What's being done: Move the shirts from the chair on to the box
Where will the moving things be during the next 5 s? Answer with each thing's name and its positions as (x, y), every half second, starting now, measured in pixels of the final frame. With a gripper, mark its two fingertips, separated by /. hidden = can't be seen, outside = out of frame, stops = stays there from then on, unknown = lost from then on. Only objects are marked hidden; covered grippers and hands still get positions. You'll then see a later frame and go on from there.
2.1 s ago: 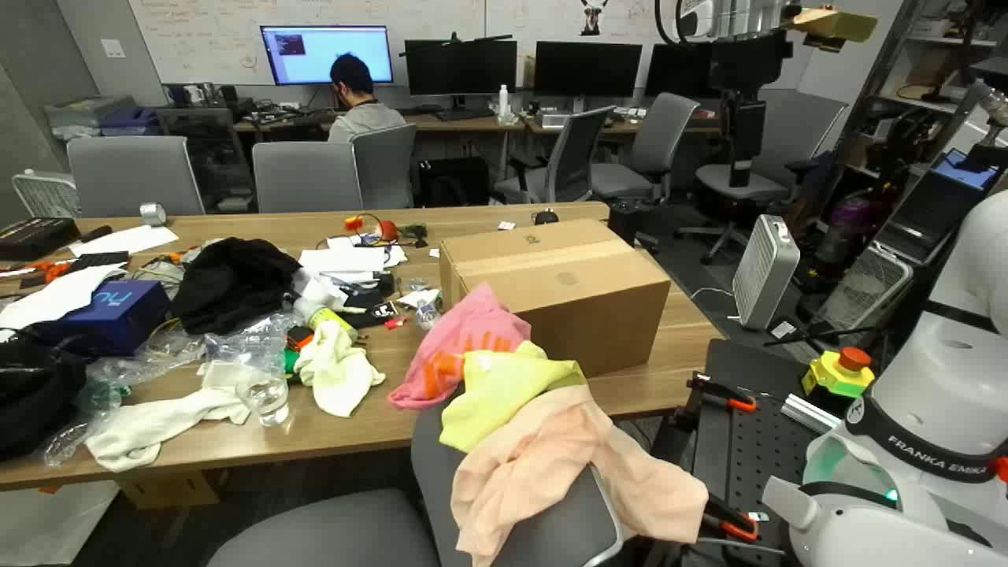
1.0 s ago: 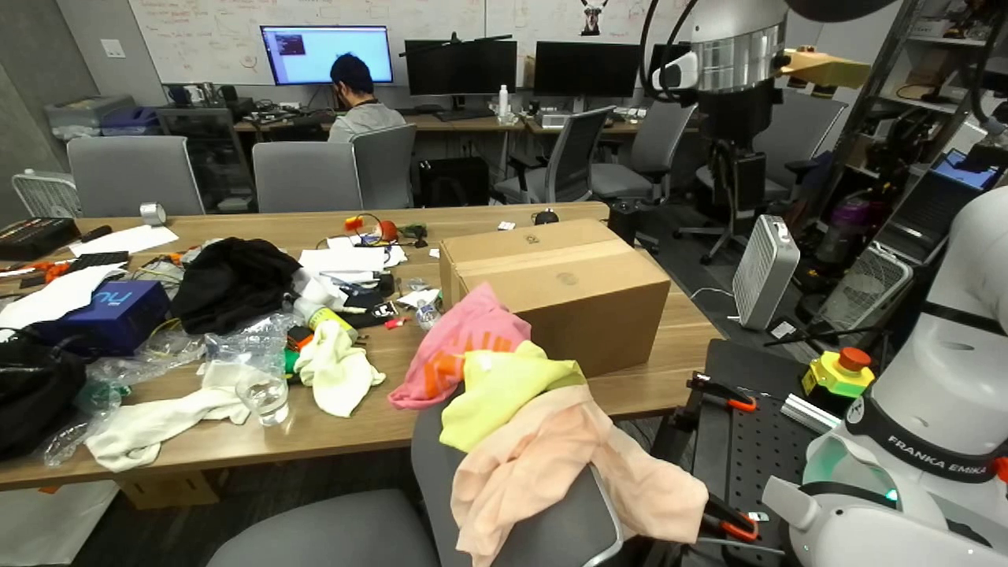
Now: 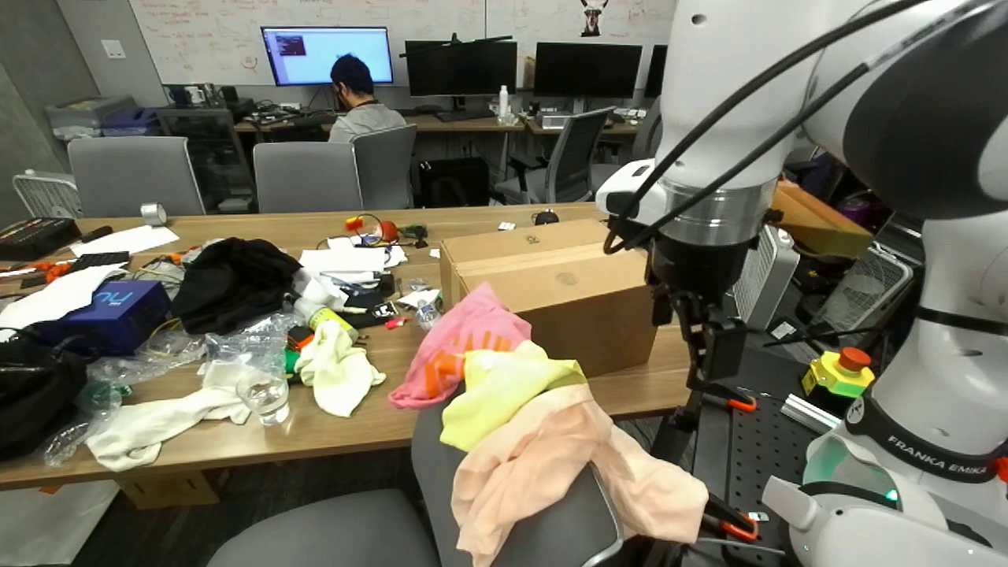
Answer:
peach shirt: (567, 469) (567, 469) (567, 469) (567, 469) (567, 469) (548, 456) (498, 401) (491, 294) (513, 200) (549, 140) (574, 145)
gripper: (661, 320)/(695, 376) (610, 372)/(636, 444) (581, 388)/(593, 466) (582, 396)/(589, 463) (579, 420)/(581, 445) (550, 410)/(550, 415) (503, 296)/(502, 300) (488, 133)/(486, 136) (524, 42)/(521, 44) outside (600, 24)/(597, 26)

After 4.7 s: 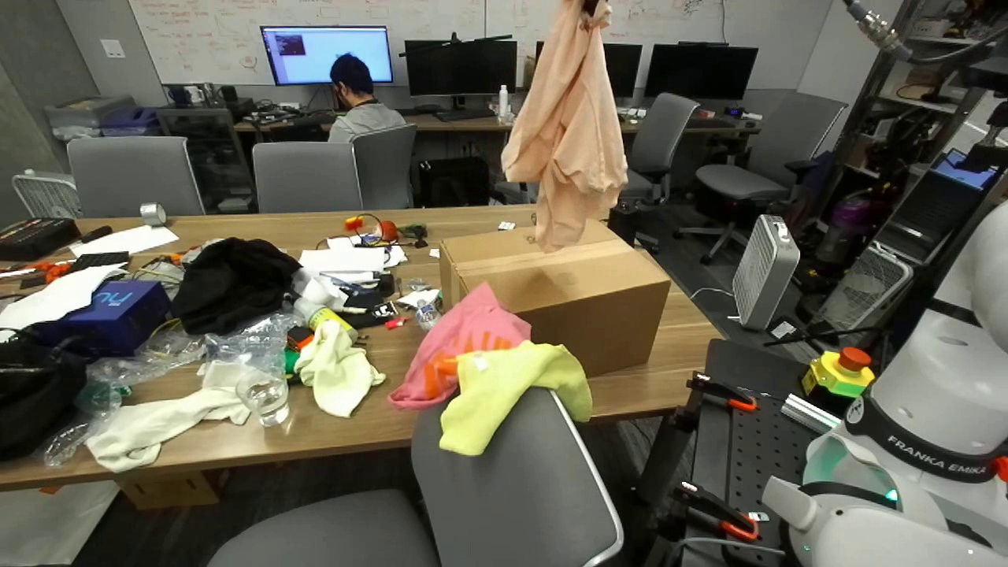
peach shirt: (569, 121) (578, 165) (588, 209) (595, 244) stops
gripper: (595, 6)/(592, 7) (604, 36)/(602, 38) (626, 35)/(621, 39) (629, 35)/(599, 56) (629, 99)/(596, 135) (638, 199)/(624, 245) (613, 289)/(615, 350) (588, 336)/(589, 404) (580, 375)/(580, 446) (549, 386)/(548, 461) (503, 343)/(496, 412)

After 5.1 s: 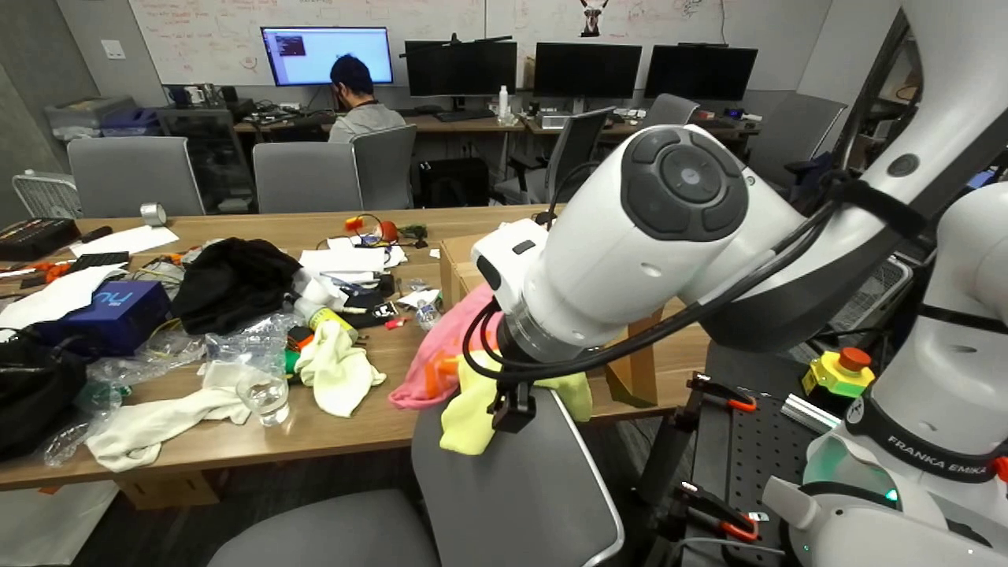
yellow shirt: (510, 389) (510, 389) (507, 380) (497, 367) (480, 327) (493, 276) (526, 226) (560, 178) (593, 151) (597, 149) (575, 246)
gripper: (501, 341)/(494, 409) (516, 331)/(509, 392) (513, 346)/(509, 375) (502, 354)/(501, 362) (473, 305)/(470, 313) (468, 231)/(464, 238) (519, 173)/(514, 178) (557, 126)/(552, 130) (593, 107)/(588, 110) (602, 104)/(596, 107) (606, 116)/(578, 134)

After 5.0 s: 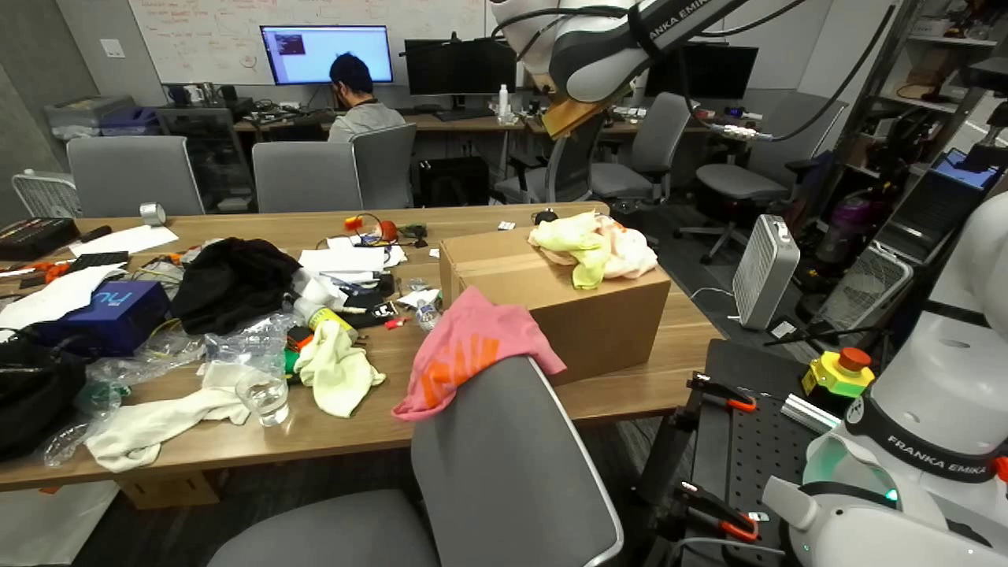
pink shirt with orange print: (469, 348) (469, 348) (469, 348) (469, 348) (469, 348) (469, 348) (469, 348) (469, 348) (467, 348) (462, 346) (449, 334)
gripper: (606, 116)/(578, 134) (593, 146)/(556, 177) (575, 208)/(544, 249) (543, 284)/(522, 335) (522, 301)/(506, 355) (514, 313)/(496, 364) (497, 306)/(475, 353) (494, 300)/(470, 345) (492, 309)/(474, 344) (480, 316)/(474, 327) (467, 297)/(462, 304)

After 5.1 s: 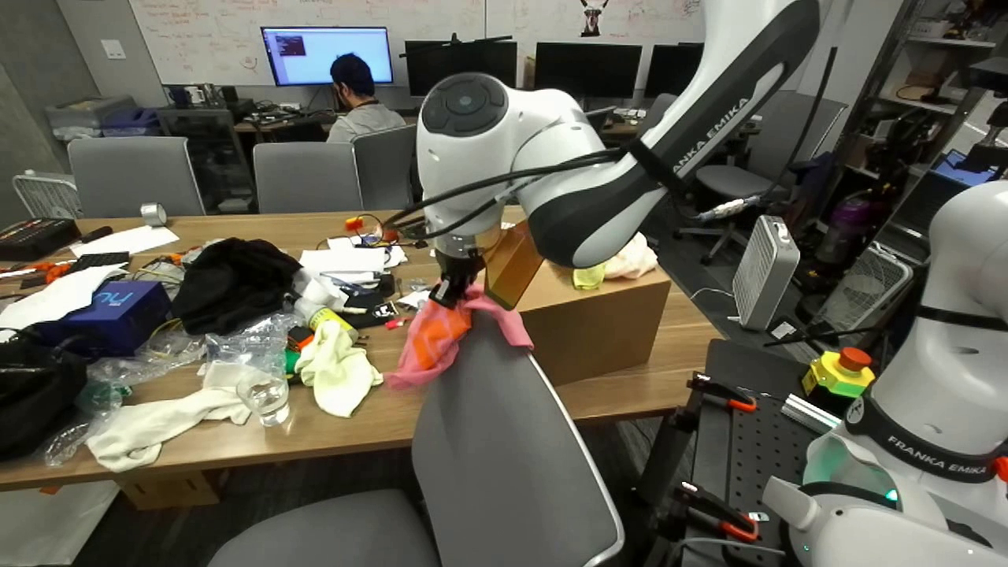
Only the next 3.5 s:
pink shirt with orange print: (447, 332) (429, 284) (466, 260) (504, 194) (532, 218) (548, 255) stops
gripper: (464, 289)/(459, 296) (453, 229)/(447, 236) (486, 191)/(480, 197) (527, 127)/(520, 132) (561, 102)/(553, 107) (575, 102)/(545, 121) (587, 137)/(553, 166) (611, 141)/(592, 169)

